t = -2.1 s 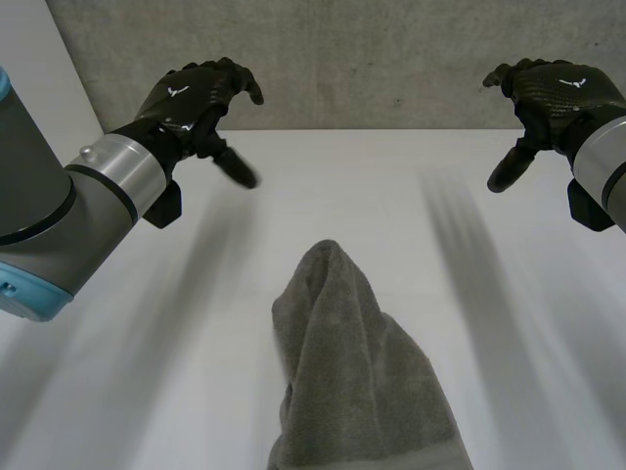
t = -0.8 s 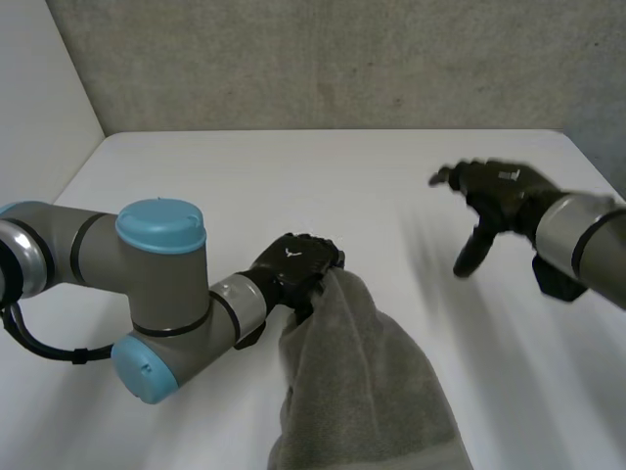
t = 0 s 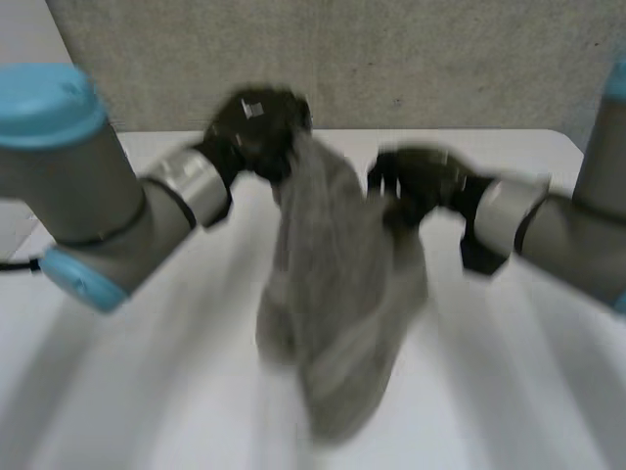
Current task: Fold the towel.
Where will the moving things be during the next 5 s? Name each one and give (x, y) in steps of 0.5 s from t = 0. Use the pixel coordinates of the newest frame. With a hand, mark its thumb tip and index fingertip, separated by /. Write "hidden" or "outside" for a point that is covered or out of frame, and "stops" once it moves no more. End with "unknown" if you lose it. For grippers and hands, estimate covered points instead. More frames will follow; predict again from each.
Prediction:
gray towel: (338, 279) (325, 160) (325, 292) (347, 249) (369, 207) (391, 164) (327, 134) (297, 163) (301, 258) (288, 239) (277, 167)
left hand: (288, 172)/(307, 131) (240, 145)/(259, 96) (253, 253)/(287, 182) (231, 205)/(259, 146) (210, 157)/(231, 110) (188, 110)/(203, 74) (183, 79)/(197, 45) (198, 116)/(213, 83) (200, 205)/(217, 177) (176, 168)/(195, 141) (128, 63)/(152, 38)
right hand: (391, 222)/(373, 190) (382, 134)/(349, 87) (432, 292)/(387, 202) (450, 222)/(408, 150) (468, 152)/(429, 99) (485, 82)/(450, 47) (432, 93)/(407, 60) (414, 156)/(381, 103) (415, 270)/(372, 201) (407, 267)/(379, 218) (413, 125)/(387, 88)

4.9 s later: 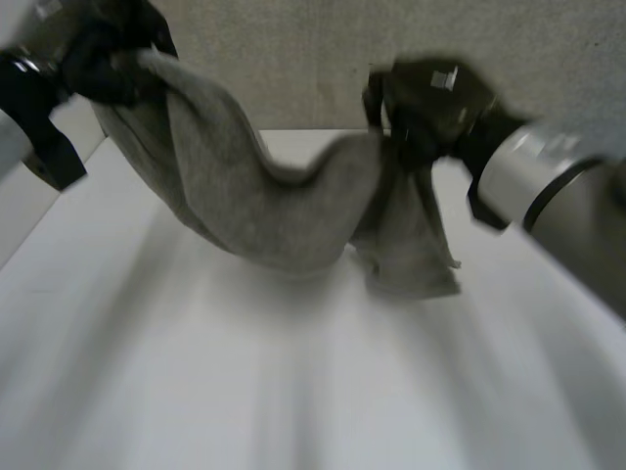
gray towel: (274, 184) (290, 196) (298, 292) (294, 288) (296, 213) (312, 144) (321, 228) (312, 237) (318, 222) (311, 180) (302, 179)
left hand: (147, 90)/(170, 57) (126, 86)/(148, 69) (179, 203)/(197, 177) (174, 206)/(194, 180) (137, 121)/(158, 106) (110, 47)/(135, 41) (166, 166)/(192, 142) (171, 192)/(196, 163) (152, 158)/(165, 132) (161, 118)/(171, 90) (171, 166)/(182, 138)
right hand: (401, 162)/(375, 128) (421, 148)/(387, 85) (391, 309)/(357, 217) (380, 311)/(368, 242) (401, 202)/(383, 161) (431, 126)/(408, 73) (415, 232)/(398, 156) (433, 214)/(419, 162) (481, 191)/(456, 162) (478, 140)/(453, 110) (470, 213)/(437, 167)

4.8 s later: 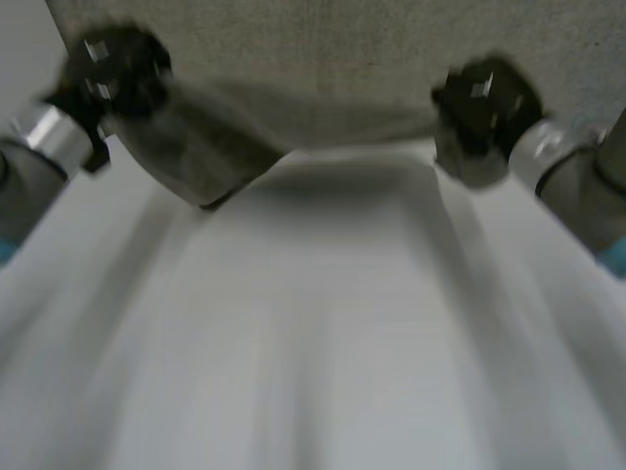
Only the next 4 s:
gray towel: (279, 134) (337, 247) (339, 228) (340, 208) (351, 238) (353, 245) (351, 257) stops
left hand: (156, 103)/(167, 71) (193, 261)/(204, 239) (166, 227)/(177, 203) (139, 193)/(150, 167) (175, 199)/(188, 178) (196, 203)/(206, 182) (199, 207)/(212, 169) (195, 241)/(207, 197) (188, 282)/(200, 237)
right hand: (467, 147)/(439, 111) (475, 313)/(433, 253) (527, 252)/(496, 204) (579, 191)/(560, 156) (552, 186)/(530, 154) (522, 204)/(503, 172) (507, 212)/(489, 149) (519, 238)/(500, 180) (536, 270)/(515, 228)

